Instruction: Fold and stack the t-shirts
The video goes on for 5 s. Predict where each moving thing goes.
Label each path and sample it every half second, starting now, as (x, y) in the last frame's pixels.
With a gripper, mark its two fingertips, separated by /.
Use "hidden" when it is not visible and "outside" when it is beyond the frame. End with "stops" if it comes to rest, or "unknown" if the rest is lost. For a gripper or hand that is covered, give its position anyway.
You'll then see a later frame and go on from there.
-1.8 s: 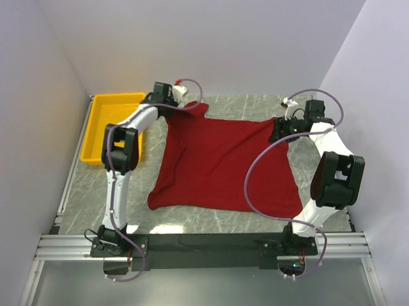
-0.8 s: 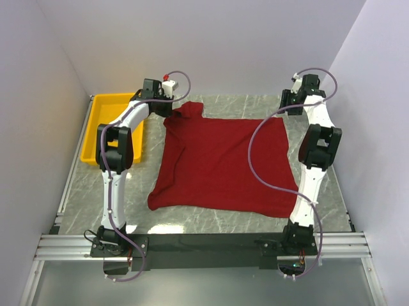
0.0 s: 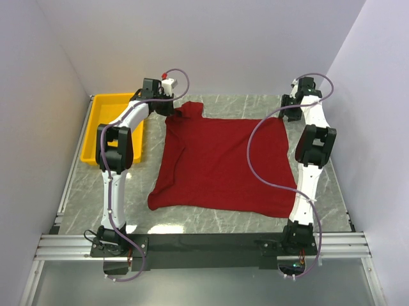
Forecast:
red t-shirt: (226, 163) (226, 163) (226, 162) (227, 162) (228, 160) (232, 149) (236, 124) (233, 108) (228, 118) (227, 130) (221, 154)
robot's left gripper: (176, 113)/(176, 113) (176, 113)/(176, 113) (176, 114)/(176, 114) (171, 107)/(171, 107) (168, 102)/(168, 102) (162, 97)/(162, 97) (125, 64)/(125, 64) (77, 35)/(77, 35) (39, 25)/(39, 25) (95, 38)/(95, 38) (161, 83)/(161, 83)
robot's right gripper: (277, 118)/(287, 120) (276, 120)/(283, 121) (278, 120)/(278, 120) (287, 112)/(287, 112) (292, 111)/(292, 111) (304, 107)/(304, 107) (351, 76)/(351, 76) (383, 36)/(383, 36) outside (384, 54)/(384, 54) (307, 126)/(307, 126)

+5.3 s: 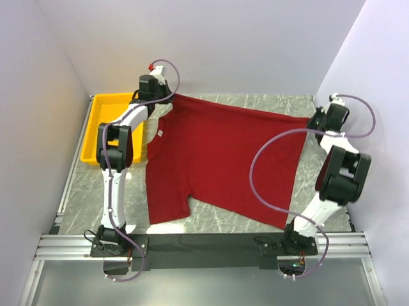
robot's left gripper: (174, 95)/(174, 95) (176, 90)/(176, 90) (180, 87)/(180, 87) (179, 92)/(179, 92) (179, 97)/(179, 97) (178, 96)/(178, 96) (178, 94)/(178, 94) (178, 95)/(178, 95) (178, 97)/(178, 97) (178, 100)/(178, 100) (177, 103)/(177, 103)
robot's right gripper: (309, 122)/(309, 122) (306, 119)/(306, 119) (304, 118)/(304, 118) (303, 118)/(303, 118) (302, 119)/(302, 119) (303, 122)/(303, 122) (303, 123)/(303, 123) (302, 123)/(302, 123) (300, 126)/(300, 126) stops

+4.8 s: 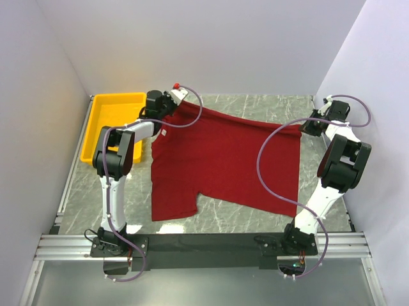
robot's left gripper: (177, 100)/(177, 100) (176, 104)/(176, 104) (176, 105)/(176, 105) (174, 108)/(176, 110) (167, 95)/(178, 102) (163, 95)/(173, 91) (168, 105)/(176, 100) (172, 108)/(176, 105) (175, 107)/(175, 107) (176, 102)/(176, 102) (173, 104)/(173, 104)
robot's right gripper: (300, 129)/(300, 129) (301, 130)/(301, 130) (300, 131)/(301, 131) (295, 135)/(306, 141) (296, 130)/(309, 134) (290, 131)/(302, 135) (289, 132)/(300, 136) stops

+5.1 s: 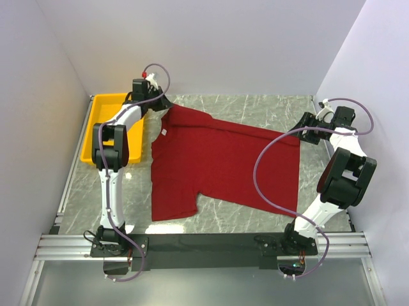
robot's left gripper: (173, 105)/(173, 105) (171, 108)/(174, 107) (172, 107)/(172, 107) (173, 109)/(173, 109) (174, 114)/(174, 114) (171, 143)/(179, 146) (173, 107)/(187, 109) (184, 120)/(194, 121) (188, 120)/(195, 120) (193, 121)/(193, 121) (193, 124)/(193, 124)

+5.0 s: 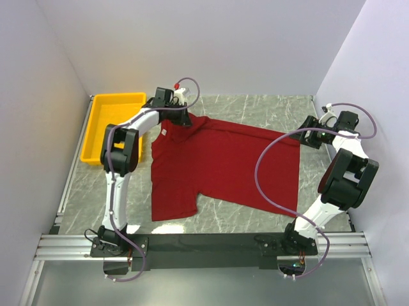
robot's left gripper: (193, 124)/(193, 124) (194, 136)/(194, 136) (192, 140)/(192, 140) (191, 142)/(191, 142) (190, 142)/(190, 142) (190, 142)/(190, 142) (190, 141)/(190, 141) (190, 141)/(190, 141) (187, 138)/(187, 138) stops
robot's right gripper: (290, 136)/(300, 141) (290, 136)/(301, 141) (290, 136)/(301, 141) (292, 139)/(303, 143) (298, 136)/(306, 139) (295, 135)/(301, 137) (295, 137)/(299, 139) (296, 139)/(296, 139) (300, 139)/(300, 139) (300, 142)/(303, 143) (301, 143)/(307, 145)

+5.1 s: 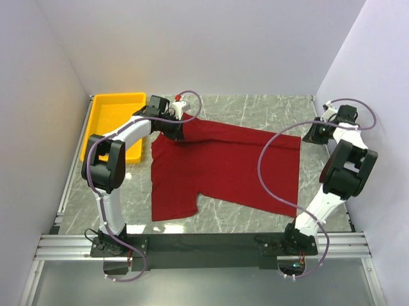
robot's left gripper: (185, 139)/(185, 139) (185, 139)/(185, 139) (185, 139)/(185, 139) (185, 139)/(185, 139) (185, 140)/(185, 140) (177, 146)/(185, 150) (171, 130)/(180, 128) (170, 138)/(178, 134) (173, 139)/(173, 139) (167, 142)/(167, 142) (162, 148)/(168, 146)
robot's right gripper: (302, 139)/(305, 140) (294, 132)/(295, 132) (292, 136)/(293, 136) (290, 146)/(291, 147) (292, 148)/(293, 148) (290, 147)/(291, 148) (287, 149)/(288, 150) stops

